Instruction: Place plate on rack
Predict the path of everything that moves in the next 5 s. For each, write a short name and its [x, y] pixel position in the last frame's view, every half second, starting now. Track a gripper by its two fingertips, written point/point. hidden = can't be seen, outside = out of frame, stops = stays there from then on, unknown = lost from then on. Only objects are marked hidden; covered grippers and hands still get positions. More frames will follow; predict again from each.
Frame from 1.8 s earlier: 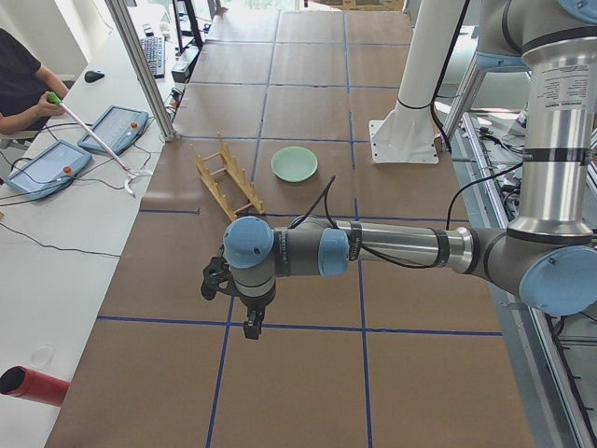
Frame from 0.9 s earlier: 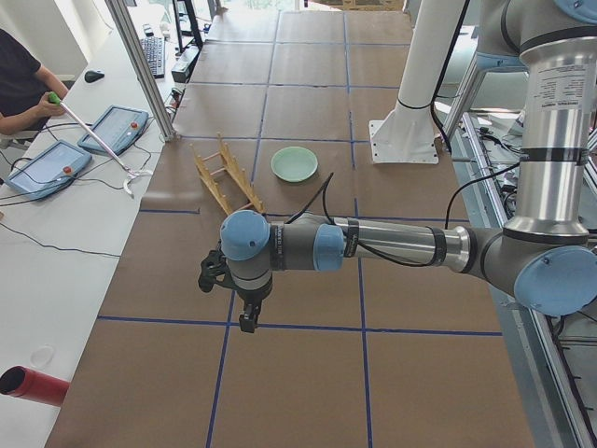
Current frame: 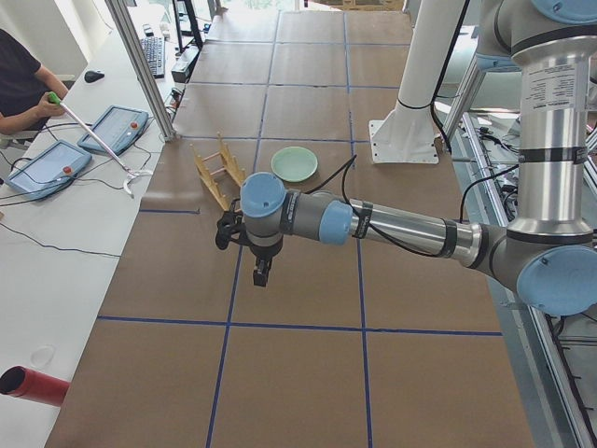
light green plate: [294, 164] [294, 164] [294, 164] [294, 164] [294, 164] [294, 164] [292, 159] [290, 153] [288, 147] [256, 122] [229, 113]
robot gripper: [259, 287]/[260, 281] [266, 202]/[266, 199] [287, 167]/[287, 163] [301, 147]/[301, 143] [299, 152]/[299, 148] [297, 156]/[297, 153] [293, 148]/[293, 145] [288, 138]/[288, 136] [284, 129]/[284, 127] [260, 105]/[261, 103] [239, 99]/[240, 97]

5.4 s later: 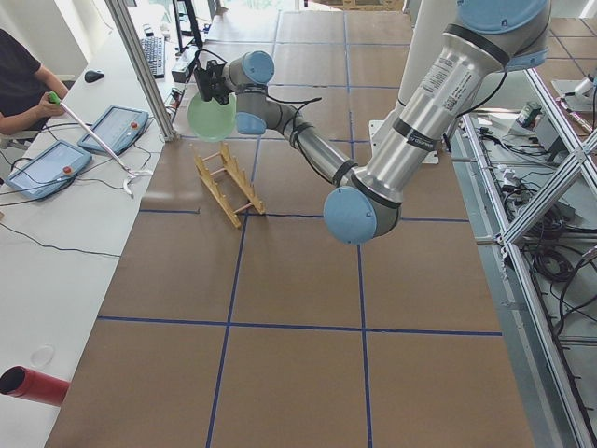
light green plate: [212, 117] [199, 122] [200, 128] [202, 134] [205, 139] [207, 143] stops
robot gripper: [225, 105]/[226, 103] [213, 112]/[214, 110] [214, 118]/[215, 116] [216, 124]/[217, 122] [218, 129]/[219, 127] [220, 133]/[221, 130] [222, 136]/[223, 132] [222, 142]/[222, 138] [219, 165]/[220, 161] [218, 194]/[219, 189] [235, 265]/[237, 260]

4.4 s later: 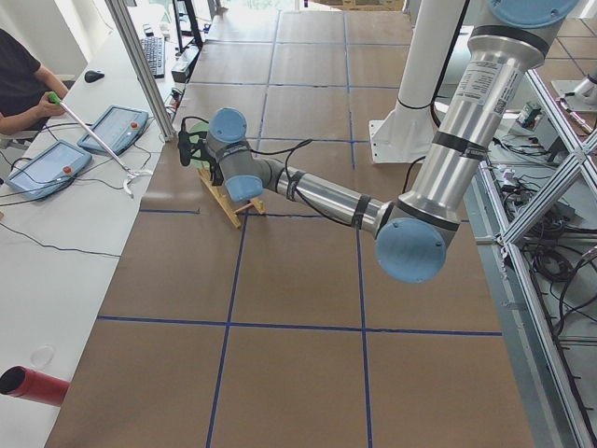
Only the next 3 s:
robot gripper: [216, 186]/[217, 181] [233, 257]/[235, 252] [250, 328]/[252, 322] [243, 336]/[244, 331] [234, 335]/[235, 329] [239, 337]/[240, 332] [243, 340]/[245, 334]

